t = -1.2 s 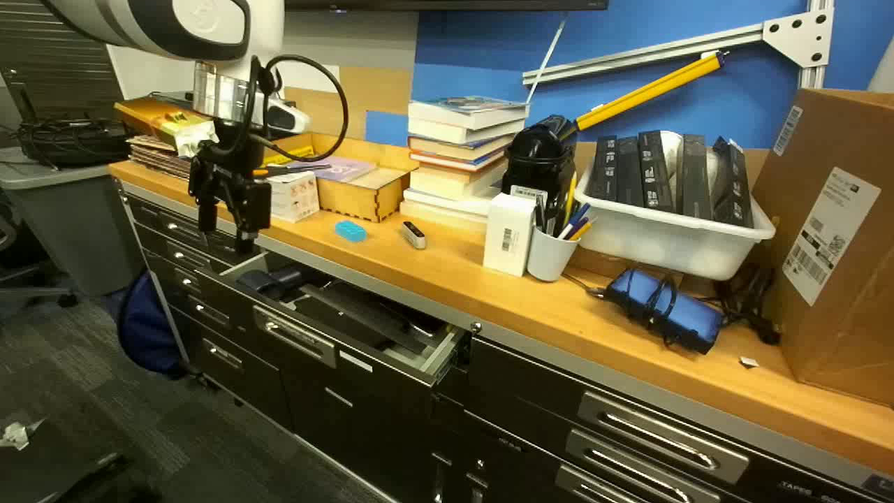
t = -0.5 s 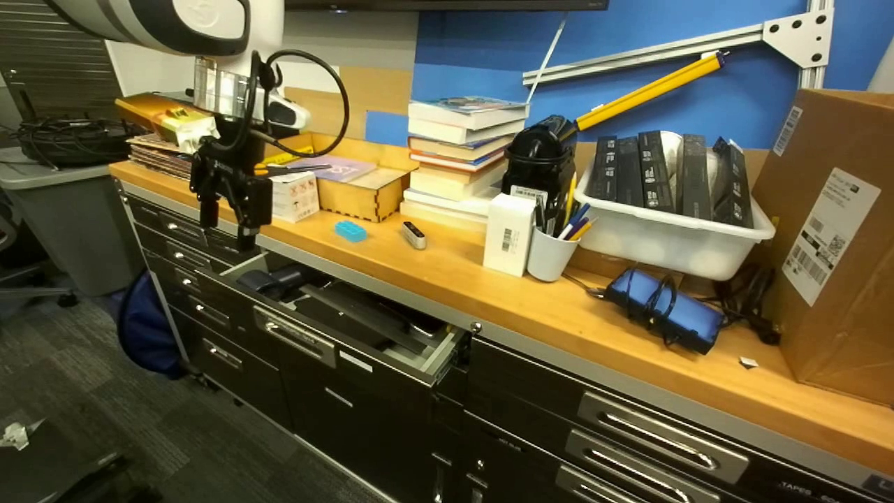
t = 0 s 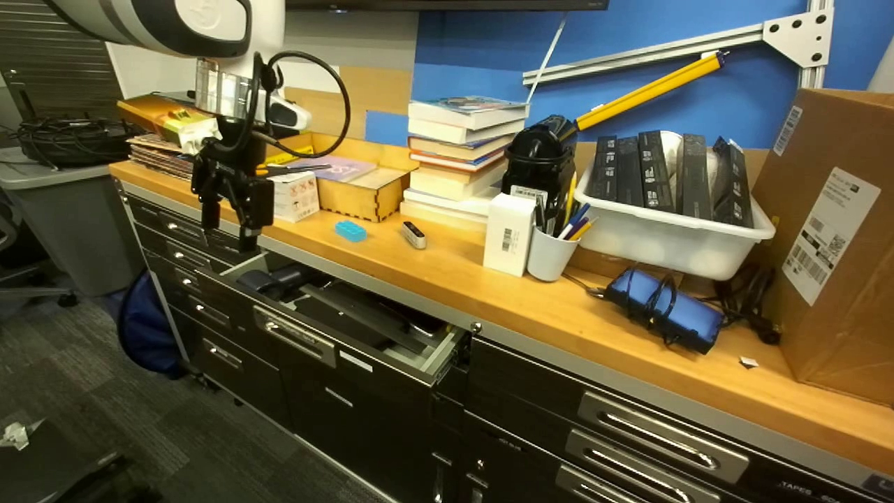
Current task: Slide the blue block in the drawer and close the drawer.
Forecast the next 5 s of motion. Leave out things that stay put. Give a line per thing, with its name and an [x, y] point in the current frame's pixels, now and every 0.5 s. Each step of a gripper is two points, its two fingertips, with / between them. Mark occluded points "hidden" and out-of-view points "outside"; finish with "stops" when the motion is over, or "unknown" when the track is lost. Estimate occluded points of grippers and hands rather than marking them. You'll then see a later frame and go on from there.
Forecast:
blue block: [351, 231] [351, 231] [350, 230] [345, 229] [339, 228] [330, 229] [321, 231] [317, 233] [313, 272] [313, 290] [314, 296]
gripper: [249, 250]/[214, 230] [316, 220]/[282, 211] [348, 220]/[320, 213] [369, 232]/[346, 224] [365, 235]/[352, 228] [349, 236]/[347, 235] [348, 241]/[337, 234] [342, 242]/[323, 228] [324, 249]/[306, 235] [305, 270]/[290, 254] [286, 293]/[264, 277]

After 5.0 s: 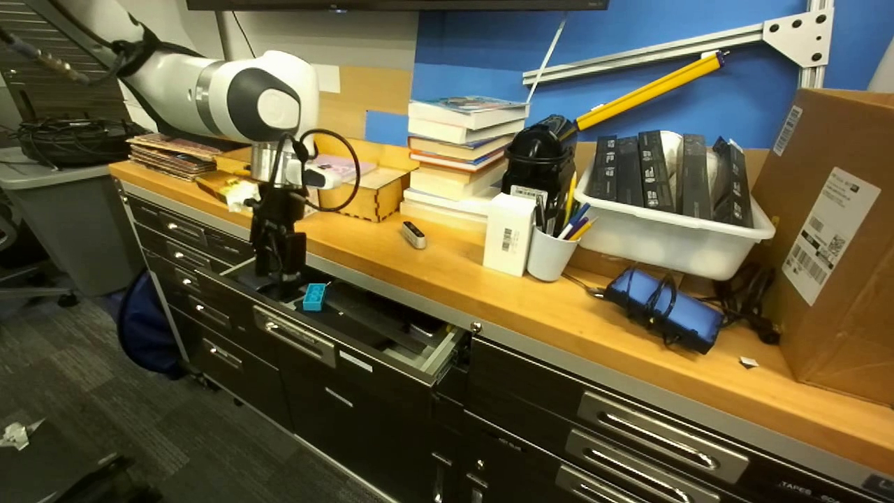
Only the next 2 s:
black drawer with metal handle: [341, 321] [341, 321] [352, 317] [360, 314] [360, 314]
gripper: [286, 293]/[264, 277] [255, 356]/[234, 338] [283, 344]/[269, 328] [314, 312]/[304, 299] [307, 294]/[298, 282]

